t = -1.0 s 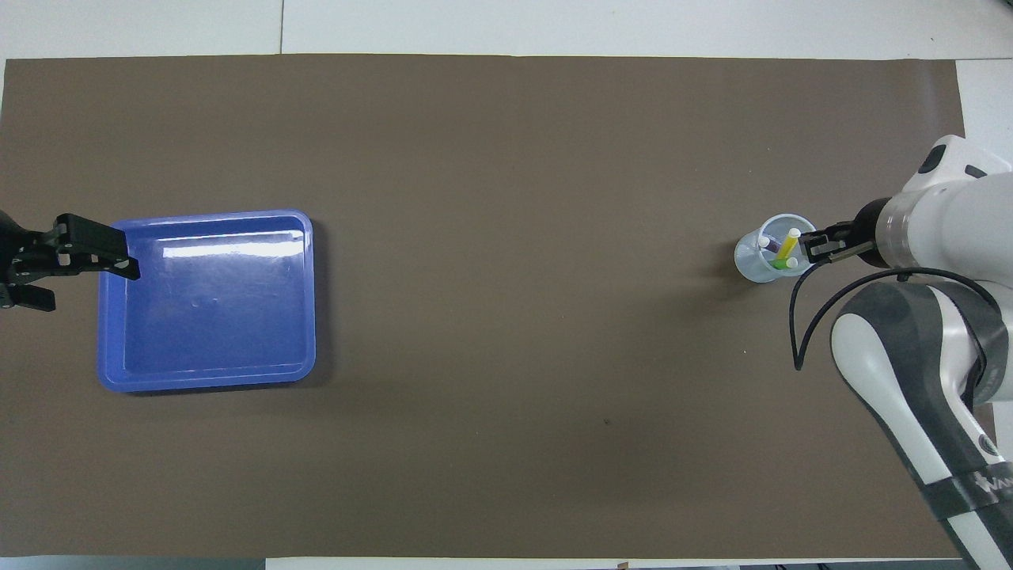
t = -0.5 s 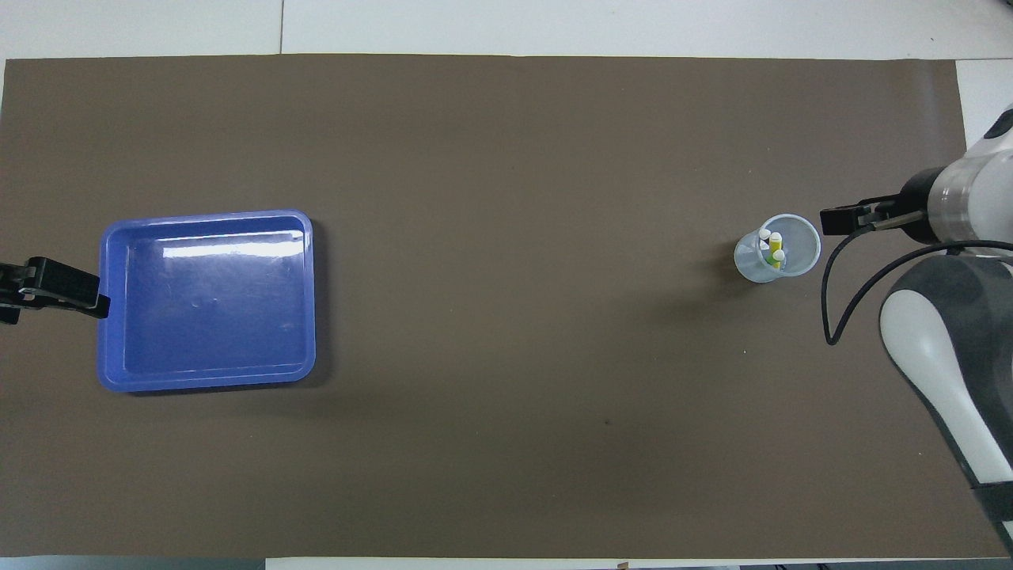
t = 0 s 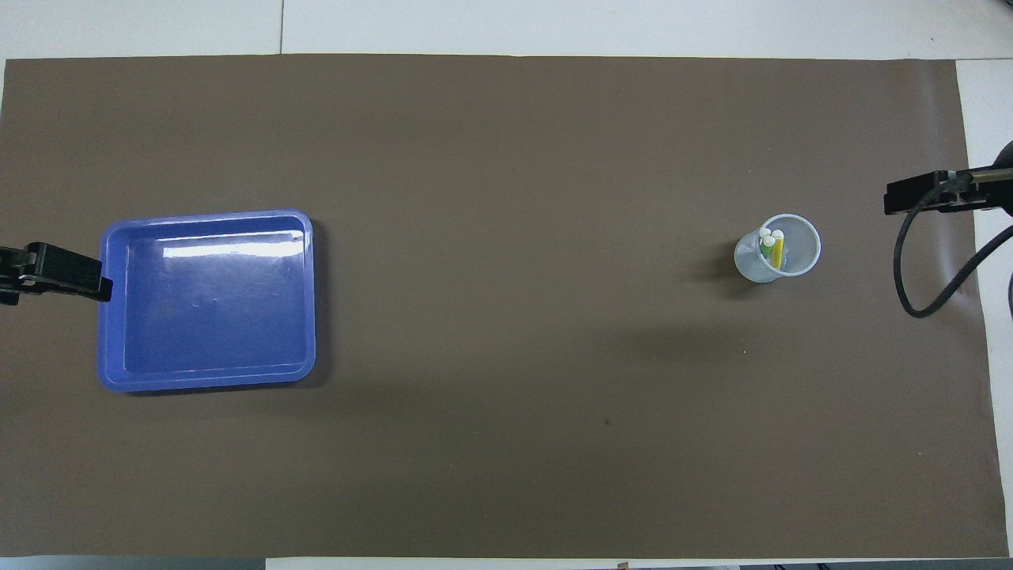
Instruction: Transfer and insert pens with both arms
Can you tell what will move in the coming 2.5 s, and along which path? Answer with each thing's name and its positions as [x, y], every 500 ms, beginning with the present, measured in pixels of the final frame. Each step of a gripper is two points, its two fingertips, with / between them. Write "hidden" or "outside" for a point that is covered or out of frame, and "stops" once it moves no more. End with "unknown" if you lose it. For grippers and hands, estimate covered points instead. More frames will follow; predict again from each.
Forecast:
robot's right gripper: [981, 197]/[891, 202] [979, 229]/[884, 228] [970, 256]/[876, 251] [959, 260]/[867, 253] [976, 259]/[884, 250] [976, 256]/[883, 248]

